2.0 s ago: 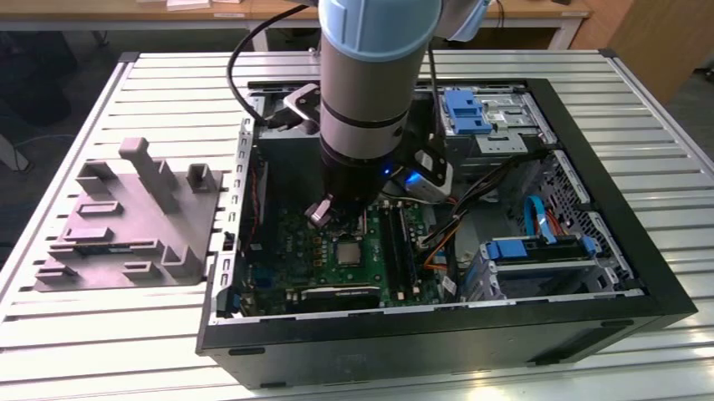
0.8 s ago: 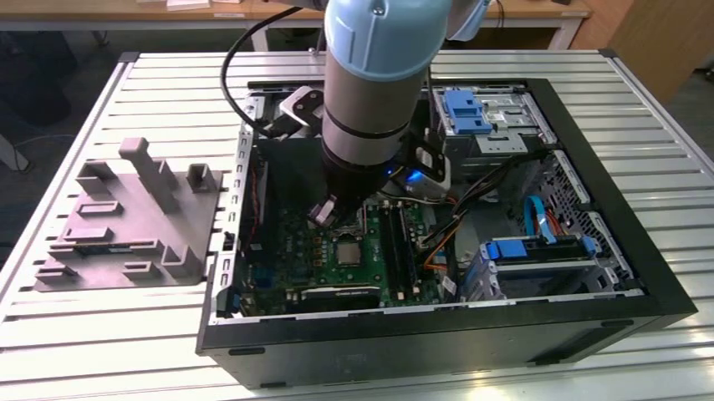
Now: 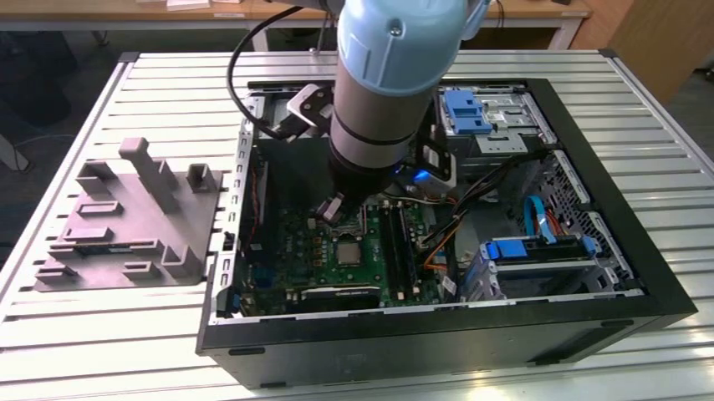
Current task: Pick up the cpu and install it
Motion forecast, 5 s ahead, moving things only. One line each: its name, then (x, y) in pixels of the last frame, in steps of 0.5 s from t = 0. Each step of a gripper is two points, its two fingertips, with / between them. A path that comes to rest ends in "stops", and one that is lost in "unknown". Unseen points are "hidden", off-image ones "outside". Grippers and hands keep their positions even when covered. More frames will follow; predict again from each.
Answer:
gripper: (354, 214)/(353, 214) (359, 214)/(359, 214) (365, 214)/(365, 214) (370, 213)/(370, 214) (369, 215)/(369, 215) (370, 214)/(370, 215) (371, 210)/(371, 211) (373, 207)/(373, 207) stops

